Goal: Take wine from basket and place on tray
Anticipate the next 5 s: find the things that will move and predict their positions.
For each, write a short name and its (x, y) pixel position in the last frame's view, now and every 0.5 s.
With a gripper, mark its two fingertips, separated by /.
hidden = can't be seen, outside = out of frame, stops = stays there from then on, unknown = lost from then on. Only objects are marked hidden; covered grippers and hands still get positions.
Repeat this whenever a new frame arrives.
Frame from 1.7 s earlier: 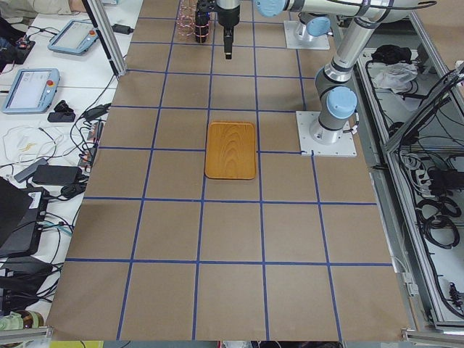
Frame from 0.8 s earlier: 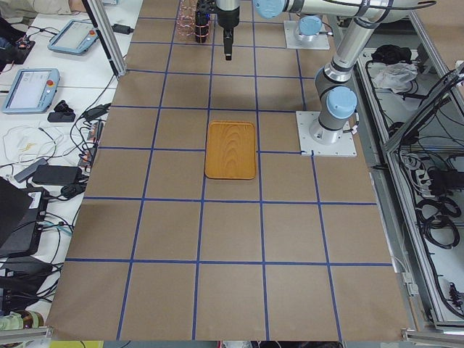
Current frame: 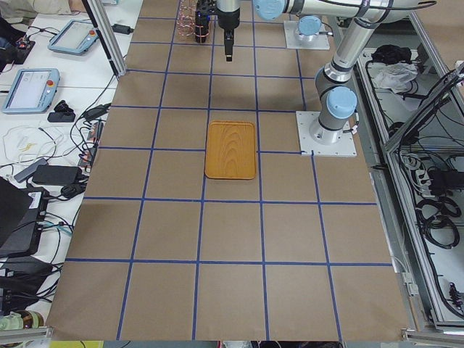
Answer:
robot's left gripper: (230, 61)/(230, 46) (230, 61)/(230, 46) (229, 61)/(230, 47) (229, 61)/(230, 47) (229, 61)/(230, 47) (229, 62)/(230, 47) (229, 62)/(230, 47) (229, 62)/(230, 47) (229, 61)/(230, 47) (230, 69)/(228, 53) (229, 76)/(226, 60)
robot's right gripper: outside outside outside outside outside outside outside outside outside (239, 18)/(240, 14) (242, 39)/(244, 35)

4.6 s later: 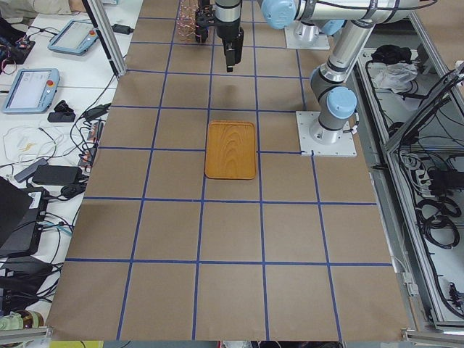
dark wine bottle: (236, 42) (240, 51) (243, 60) (244, 65) stops
robot's left gripper: (230, 71)/(227, 55) (229, 77)/(226, 61) (229, 78)/(225, 62) (229, 79)/(225, 63) (229, 77)/(226, 61) (230, 63)/(229, 47) (238, 45)/(241, 31) (246, 43)/(251, 31) (245, 44)/(251, 31) (244, 49)/(250, 37) (245, 51)/(250, 42)
robot's right gripper: (238, 25)/(240, 21) (244, 42)/(245, 38) (246, 48)/(247, 44) (244, 51)/(246, 45) (223, 27)/(226, 17) outside outside outside stops

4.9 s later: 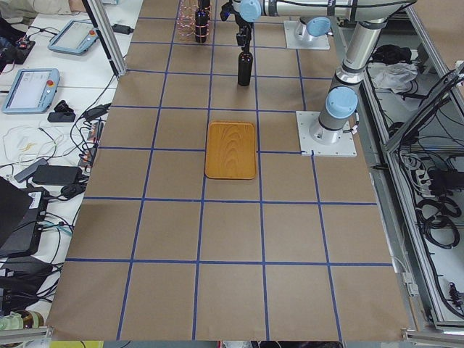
dark wine bottle: (245, 65) (244, 64) (244, 63) (236, 78) (226, 98) (219, 115) (223, 123) (227, 131) stops
robot's left gripper: (245, 51)/(250, 41) (246, 50)/(249, 43) (245, 48)/(247, 44) (230, 49)/(232, 45) (218, 75)/(219, 70) (219, 103)/(221, 97) (224, 115)/(225, 108) (226, 118)/(227, 111) (225, 120)/(228, 105) (217, 96)/(219, 80) (221, 67)/(222, 52)

